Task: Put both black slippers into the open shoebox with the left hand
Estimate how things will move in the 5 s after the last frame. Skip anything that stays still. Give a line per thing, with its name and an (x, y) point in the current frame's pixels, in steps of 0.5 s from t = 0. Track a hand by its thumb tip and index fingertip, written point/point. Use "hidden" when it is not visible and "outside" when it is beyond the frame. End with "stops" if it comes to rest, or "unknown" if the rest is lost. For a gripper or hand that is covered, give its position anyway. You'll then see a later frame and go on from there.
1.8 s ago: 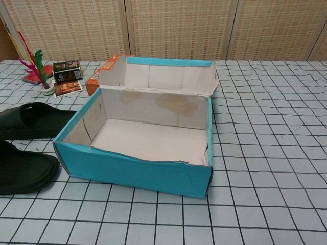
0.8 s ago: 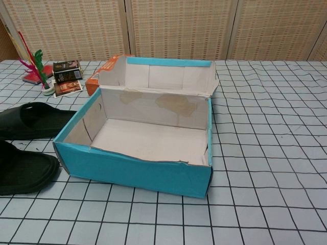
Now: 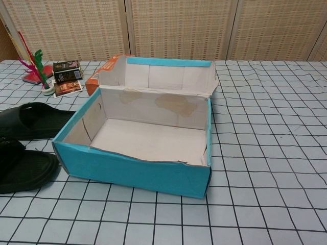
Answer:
black slipper: (4, 166) (2, 130) (2, 85) (91, 86) (151, 98) (155, 111) (147, 115) (138, 119) (138, 124) (145, 124) (151, 125)
turquoise shoebox: (139, 128) (138, 128) (138, 128) (138, 128) (138, 128) (138, 128) (136, 126) (129, 121) (129, 118) (136, 124) (142, 128)
five-fingered robot hand: (1, 174)/(21, 152) outside outside (78, 103)/(86, 88) (142, 107)/(149, 95) (153, 118)/(156, 108) (148, 124)/(151, 115) (144, 131)/(146, 121) (146, 135)/(149, 124) (151, 136)/(161, 115) (155, 137)/(173, 105)

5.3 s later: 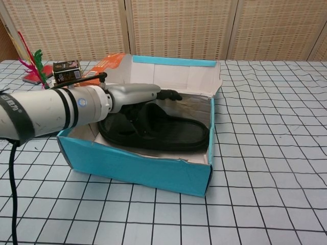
black slipper: (30, 121) (30, 121) (30, 121) (29, 121) (28, 121) (27, 120) (18, 94) (16, 60) (48, 61) (98, 75) (128, 85)
five-fingered robot hand: (155, 137)/(179, 100) (139, 94)/(161, 52) (68, 102)/(88, 65) (39, 125)/(60, 92) (29, 133)/(49, 101) (27, 132)/(40, 106) (14, 101)/(22, 83) (9, 61)/(13, 46) (56, 60)/(51, 37) (97, 85)/(104, 56) (109, 107)/(119, 80)

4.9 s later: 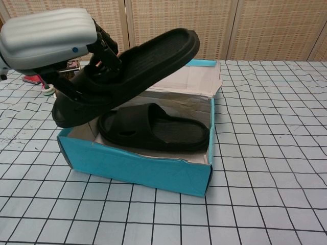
black slipper: (151, 129) (151, 129) (152, 129) (152, 127) (152, 126) (151, 126) (146, 126) (145, 126) (146, 127) (146, 127) (143, 128)
black slipper: (124, 79) (145, 112) (144, 133) (142, 127) (139, 115) (126, 120) (118, 134) (122, 134) (123, 131) (123, 129) (117, 138)
five-fingered robot hand: (106, 101)/(115, 72) (122, 135)/(132, 109) (119, 150)/(137, 130) (117, 139)/(134, 119) (108, 121)/(126, 98) (101, 128)/(118, 105) (107, 145)/(119, 128) (110, 144)/(127, 125) (106, 128)/(142, 94) (92, 118)/(135, 90) (88, 126)/(123, 106)

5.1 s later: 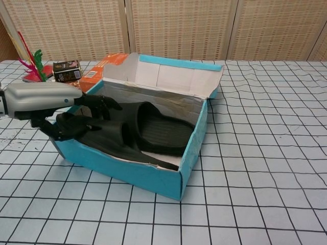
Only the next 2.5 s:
black slipper: (143, 128) (142, 131) (146, 132) (147, 132) (150, 130) (154, 129)
black slipper: (115, 140) (111, 137) (115, 143) (115, 144) (119, 149) (126, 147)
turquoise shoebox: (136, 125) (138, 126) (140, 127) (140, 128) (143, 127) (148, 126)
five-fingered robot hand: (88, 128)/(122, 109) (81, 120)/(111, 113) (88, 110)/(122, 90) (67, 129)/(105, 107) (66, 151)/(102, 130) (61, 127)/(99, 98)

